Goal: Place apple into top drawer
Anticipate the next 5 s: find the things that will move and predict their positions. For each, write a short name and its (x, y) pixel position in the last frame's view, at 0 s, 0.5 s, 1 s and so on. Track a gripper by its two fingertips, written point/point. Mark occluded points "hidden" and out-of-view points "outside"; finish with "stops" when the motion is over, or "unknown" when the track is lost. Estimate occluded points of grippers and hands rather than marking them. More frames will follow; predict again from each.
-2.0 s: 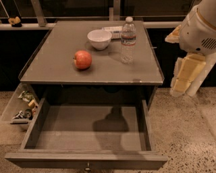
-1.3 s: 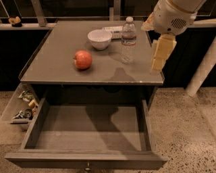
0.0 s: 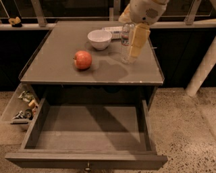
red apple: (83, 60) (83, 60) (83, 60) (81, 60) (76, 58) (74, 58) (67, 60) stops
clear water bottle: (128, 42) (128, 42) (128, 42) (128, 42) (127, 42) (131, 43) (145, 48) hidden hidden hidden (149, 51)
robot gripper: (119, 20)/(131, 61) (115, 47)/(128, 79) (106, 54)/(119, 85) (96, 53)/(109, 83) (79, 48)/(92, 78) (78, 48)/(89, 78) (71, 48)/(80, 77) (67, 48)/(76, 76) (66, 46)/(75, 73) (65, 46)/(74, 73) (63, 49)/(73, 75)

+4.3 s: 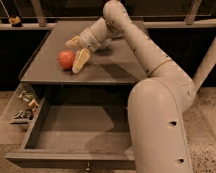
red apple: (67, 60) (67, 60) (68, 60) (68, 60) (68, 60) (68, 60) (69, 63) (64, 48) (43, 44) (18, 50) (2, 64)
robot gripper: (66, 44)/(75, 72) (64, 48)/(73, 74) (62, 51)/(70, 75) (63, 54)/(67, 72) (64, 54)/(66, 71) (64, 54)/(66, 71) (64, 57)/(67, 74) (58, 38)/(61, 63) (36, 30)/(37, 65) (12, 31)/(12, 76) (0, 43)/(0, 94)

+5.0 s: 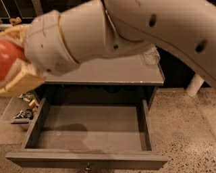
red apple: (2, 64) (1, 108) (19, 108) (47, 85) (77, 64) (100, 53) (109, 62) (125, 89) (127, 95) (113, 92) (107, 95)
robot gripper: (0, 43)/(0, 94) (0, 83)/(0, 140) (17, 85)/(16, 138) (42, 67)/(40, 110) (71, 49)/(70, 85) (94, 39)/(96, 72) (101, 47)/(104, 81) (115, 75)/(119, 109) (117, 81)/(121, 114) (105, 81)/(108, 107) (100, 84)/(102, 109)

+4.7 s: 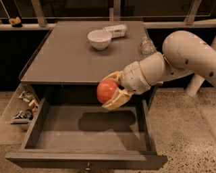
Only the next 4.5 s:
red apple: (108, 92) (106, 96) (100, 115) (95, 134) (95, 135) (96, 134) stops
robot gripper: (101, 82)/(104, 106) (100, 86)/(101, 110) (94, 104)/(95, 129) (90, 124)/(89, 148) (90, 126)/(89, 149) (90, 125)/(90, 147) (91, 125)/(91, 147) (92, 125)/(92, 146) (92, 125)/(91, 147) (91, 124)/(91, 148)

